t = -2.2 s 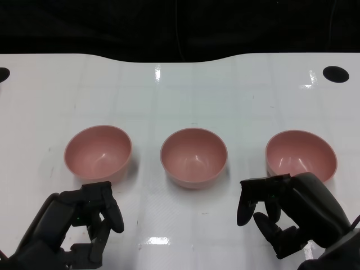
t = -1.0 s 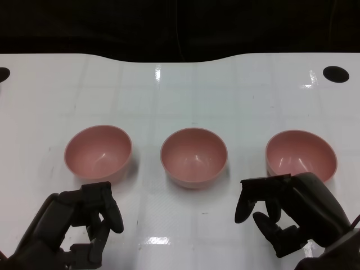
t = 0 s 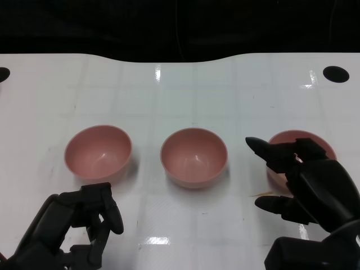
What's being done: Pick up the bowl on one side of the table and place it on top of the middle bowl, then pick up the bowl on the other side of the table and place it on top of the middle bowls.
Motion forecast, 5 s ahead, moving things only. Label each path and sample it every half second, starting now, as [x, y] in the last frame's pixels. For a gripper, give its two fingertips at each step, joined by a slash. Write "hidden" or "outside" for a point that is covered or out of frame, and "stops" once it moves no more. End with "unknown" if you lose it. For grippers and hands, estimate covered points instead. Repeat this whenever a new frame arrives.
pink bowl: [301, 160] [301, 160] [301, 160] [301, 160] [295, 149] [286, 130] [262, 114] [220, 117] [197, 137] [192, 145] [190, 150]
left gripper: [107, 221]/[120, 233] [106, 221]/[119, 232] [106, 220]/[119, 231] [106, 219]/[119, 230] [107, 218]/[120, 229] [109, 217]/[122, 229] [110, 218]/[124, 229] [111, 220]/[125, 232] [114, 222]/[128, 234] [117, 223]/[131, 236] [119, 224]/[133, 238]
right gripper: [255, 202]/[246, 138] [266, 207]/[258, 136] [275, 202]/[269, 137] [281, 202]/[276, 152] [278, 188]/[273, 149] [268, 165]/[265, 132] [248, 148]/[245, 118] [216, 153]/[209, 123] [197, 173]/[186, 143] [193, 183]/[178, 152] [191, 189]/[171, 153]

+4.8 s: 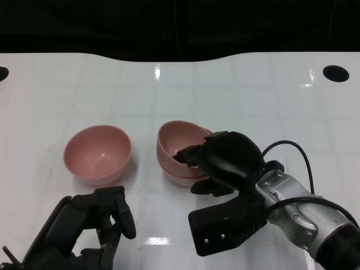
left gripper: [118, 224]/[132, 237] [120, 224]/[134, 238] [118, 223]/[132, 236] [117, 222]/[131, 235] [115, 219]/[129, 231] [113, 217]/[127, 216] [127, 219]/[134, 171] [118, 201]/[117, 135] [115, 194]/[117, 139] [115, 187]/[117, 144] [116, 179]/[119, 149]
right gripper: [191, 190]/[173, 157] [191, 189]/[168, 147] [187, 189]/[168, 136] [208, 195]/[192, 132] [235, 203]/[218, 170] [250, 203]/[233, 197] [262, 206]/[248, 216] stops

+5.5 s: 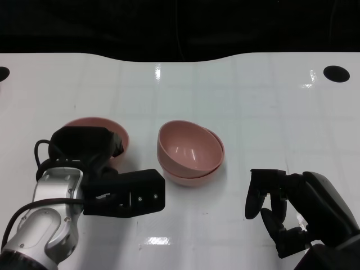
pink bowl: [94, 146] [115, 111] [154, 91] [175, 109] [190, 134] [193, 145] stops
left gripper: [118, 172]/[120, 154] [134, 145]/[134, 122] [163, 133]/[161, 112] [172, 145]/[176, 123] [170, 152]/[181, 136] [174, 157]/[185, 151] [168, 153]/[180, 139] [166, 181]/[186, 132] [163, 184]/[176, 111] [152, 193]/[164, 125] [133, 205]/[149, 168]
right gripper: [262, 209]/[249, 218] [262, 210]/[249, 219] [262, 211]/[248, 221] [261, 213]/[247, 222] [258, 214]/[245, 223] [257, 214]/[243, 224] [255, 215]/[241, 224] [256, 214]/[242, 224] [257, 215]/[243, 224] [258, 215]/[245, 225] [260, 216]/[247, 225]

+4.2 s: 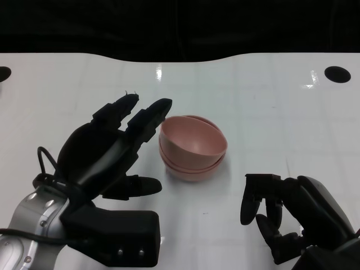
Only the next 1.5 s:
left gripper: [161, 186]/[172, 101] [143, 198]/[157, 145] [125, 210]/[143, 189] [110, 220]/[131, 224]

